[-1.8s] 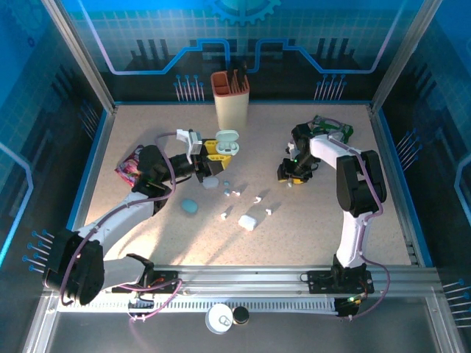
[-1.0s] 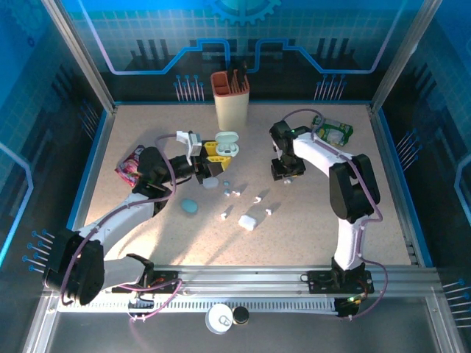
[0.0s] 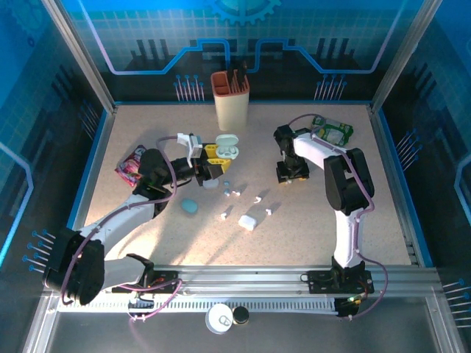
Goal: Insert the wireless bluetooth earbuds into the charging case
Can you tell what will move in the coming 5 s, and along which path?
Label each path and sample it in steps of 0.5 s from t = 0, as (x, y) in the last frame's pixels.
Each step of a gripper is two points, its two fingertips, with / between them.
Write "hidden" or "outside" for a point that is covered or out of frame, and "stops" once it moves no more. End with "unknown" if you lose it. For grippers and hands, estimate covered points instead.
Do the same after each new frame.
mint green charging case: (227, 147) (227, 147) (227, 147) (227, 147) (227, 147) (226, 146) (226, 141) (227, 135) stops
robot's left gripper: (227, 151)/(230, 159) (227, 151)/(230, 159) (227, 151)/(230, 159) (227, 151)/(230, 159) (227, 151)/(230, 159) (227, 151)/(230, 159) (225, 145)/(228, 153) (227, 136)/(232, 143) stops
robot's right gripper: (285, 182)/(299, 180) (293, 188)/(307, 185) (287, 185)/(300, 182) (287, 179)/(295, 176) (288, 181)/(293, 180) (288, 181)/(291, 180) (282, 153)/(286, 153) (241, 131)/(244, 131) (218, 129)/(222, 129) (221, 133)/(224, 133) (219, 134)/(227, 134)

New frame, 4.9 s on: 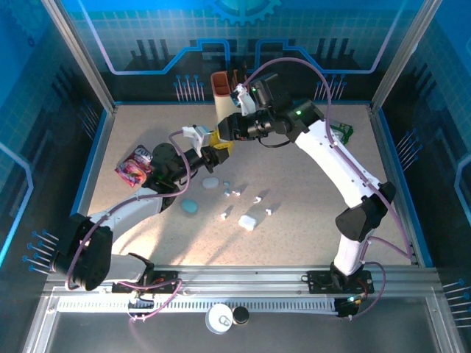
mint green charging case: (227, 132) (227, 134) (228, 137) (230, 137) (233, 135) (238, 136) (261, 150) (266, 163) (270, 166) (273, 167) (274, 167)
robot's left gripper: (226, 135)/(232, 142) (226, 136)/(232, 143) (227, 139)/(233, 147) (228, 137)/(233, 144) (235, 134)/(239, 141) (232, 130)/(244, 148) (211, 146)/(230, 161) (183, 178)/(207, 174) (177, 191)/(201, 182) (179, 211)/(193, 195) (183, 213)/(191, 203)
robot's right gripper: (219, 135)/(226, 135) (223, 125)/(231, 125) (223, 124)/(229, 124) (240, 126)/(251, 130) (236, 131)/(240, 136) (240, 133)/(242, 136) (264, 147)/(267, 150) (266, 162)/(270, 164) (272, 156)/(284, 162) (276, 153)/(289, 157) (276, 154)/(290, 159)

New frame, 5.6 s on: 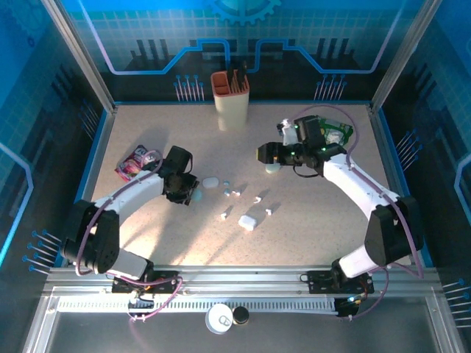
blue charging case: (194, 194) (211, 173) (215, 167) (216, 166) (236, 149) (248, 137) (249, 137) (250, 139) (251, 140) stops
robot's left gripper: (190, 199)/(195, 190) (211, 177)/(213, 167) (219, 171)/(219, 160) (219, 173)/(219, 158) (205, 150)/(217, 134) (218, 134)/(232, 153) (250, 137)/(253, 163) (256, 140)/(258, 158) (256, 140)/(257, 152) stops
robot's right gripper: (259, 155)/(273, 156) (222, 167)/(235, 166) (217, 166)/(228, 166) (219, 166)/(223, 166) (238, 149)/(241, 151) (252, 134)/(253, 138) (254, 137)/(254, 142) (255, 138)/(254, 143) (256, 140)/(255, 144) (256, 140)/(255, 145) (267, 129)/(265, 144)

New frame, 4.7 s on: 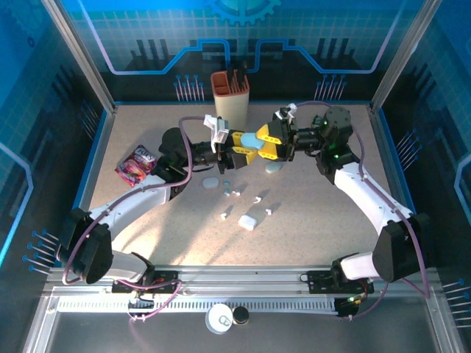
blue charging case: (252, 140) (249, 145) (247, 148) (246, 147) (244, 147) (240, 145) (227, 143) (221, 144) stops
robot's left gripper: (256, 142)/(257, 151) (254, 146)/(256, 155) (249, 149)/(251, 157) (248, 148)/(250, 156) (247, 151)/(249, 159) (243, 151)/(245, 159) (227, 148)/(230, 155) (224, 150)/(227, 158) stops
robot's right gripper: (257, 136)/(256, 148) (274, 125)/(274, 136) (251, 150)/(262, 136) (248, 155)/(262, 138) (251, 142)/(266, 129) (256, 134)/(273, 124) (256, 143)/(271, 145) (229, 164)/(239, 165) (221, 179)/(229, 178) (222, 184)/(229, 182) (225, 184)/(229, 183)

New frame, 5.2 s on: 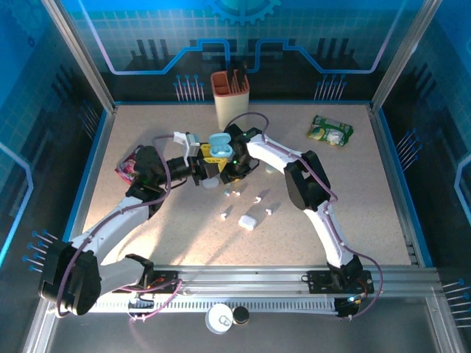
blue earbud: (226, 184) (266, 186) (291, 190) (291, 190) (291, 190) (291, 190) (290, 191) (289, 191) (288, 191) stops
robot's right gripper: (226, 184)/(230, 183) (263, 176)/(267, 177) (286, 186)/(293, 188) (280, 189)/(291, 192) (280, 177)/(291, 181) (282, 180)/(293, 184) (282, 189)/(292, 194) (284, 181)/(293, 184) (282, 185)/(290, 188) (285, 188)/(290, 190) (285, 190)/(290, 192)

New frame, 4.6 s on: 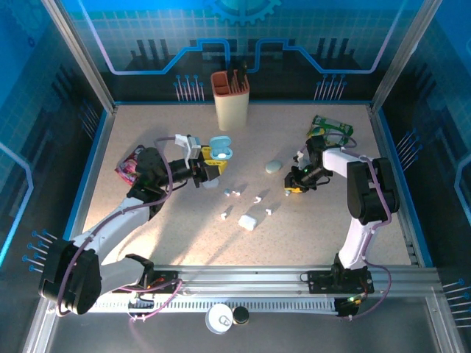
blue charging case: (220, 149) (220, 149) (220, 149) (221, 150) (222, 152) (230, 149) (231, 149) (231, 149) (231, 149) (227, 147) (223, 144)
blue earbud: (287, 193) (286, 194) (284, 196) (292, 195) (300, 195) hidden (241, 151) hidden hidden hidden (224, 147)
robot's left gripper: (223, 153)/(226, 161) (223, 153)/(226, 161) (223, 154)/(226, 162) (223, 156)/(226, 164) (225, 157)/(228, 164) (230, 153)/(235, 160) (230, 153)/(235, 160) (231, 153)/(235, 160) (231, 153)/(235, 160) (231, 152)/(236, 159) (225, 148)/(230, 154)
robot's right gripper: (286, 189)/(290, 190) (284, 191)/(289, 193) (284, 194)/(287, 195) (292, 195)/(294, 195) (301, 192)/(302, 193) (276, 162)/(278, 162) (244, 148)/(246, 148) (234, 150)/(236, 150) (229, 153)/(231, 152) (225, 152)/(232, 152) (247, 163)/(257, 161)

